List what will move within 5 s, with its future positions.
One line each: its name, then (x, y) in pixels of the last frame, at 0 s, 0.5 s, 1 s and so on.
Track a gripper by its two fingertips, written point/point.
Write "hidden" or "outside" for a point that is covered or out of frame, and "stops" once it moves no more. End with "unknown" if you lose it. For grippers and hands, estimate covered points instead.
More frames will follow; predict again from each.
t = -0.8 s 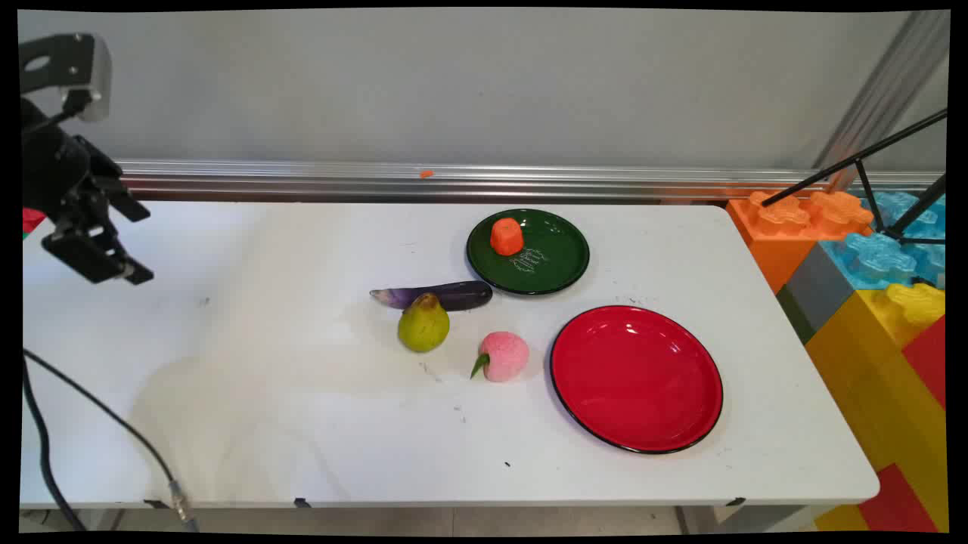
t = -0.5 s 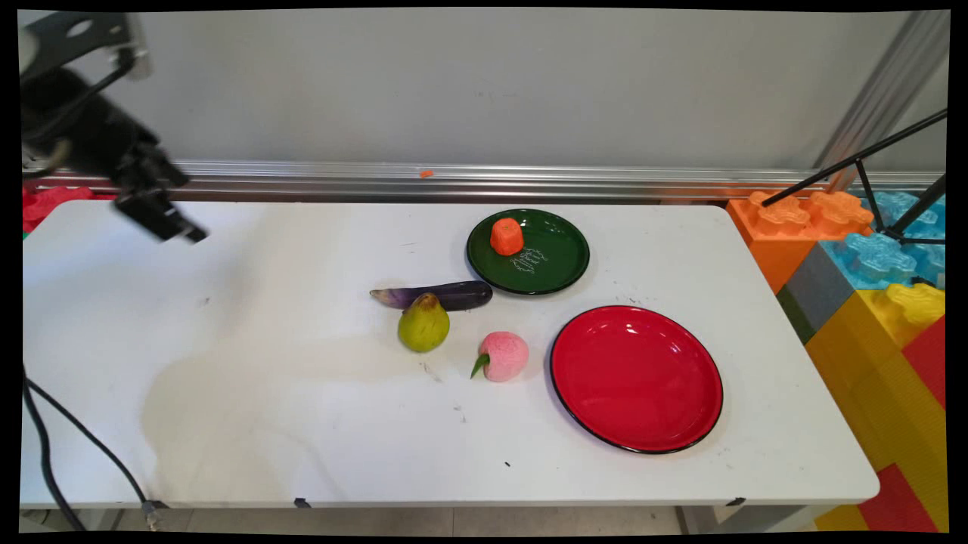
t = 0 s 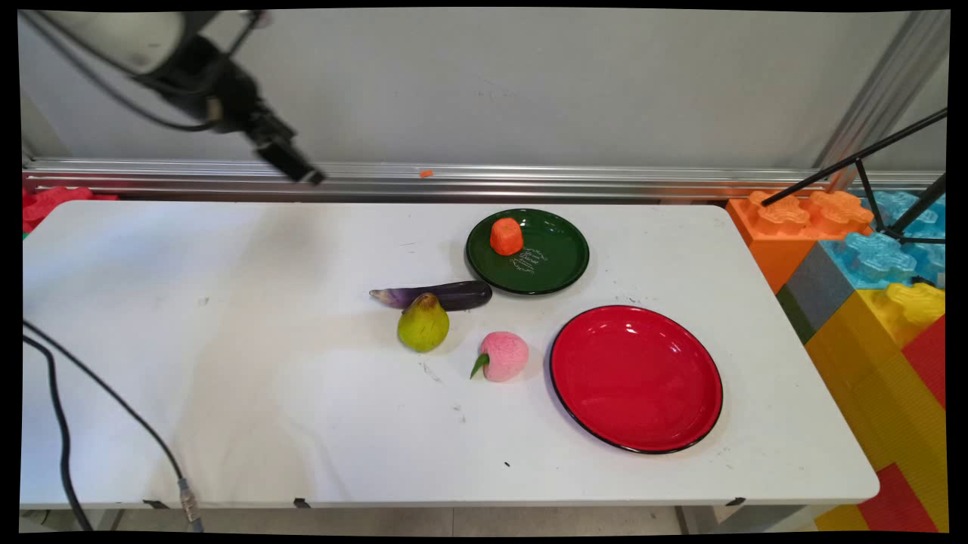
orange toy pepper: (507, 236) (507, 236) (507, 236) (507, 236) (507, 236) (511, 234) (514, 231) (509, 218) (504, 206) (464, 249) (414, 307)
black robot gripper: (316, 180)/(302, 163) (408, 178)/(405, 169) (467, 199)/(469, 193) (498, 223)/(502, 217) (511, 242)/(516, 228) (516, 239)/(521, 227) (520, 235)/(525, 225) (518, 221)/(522, 210) (516, 207)/(520, 195) (475, 258)/(478, 237) (422, 320)/(425, 289)

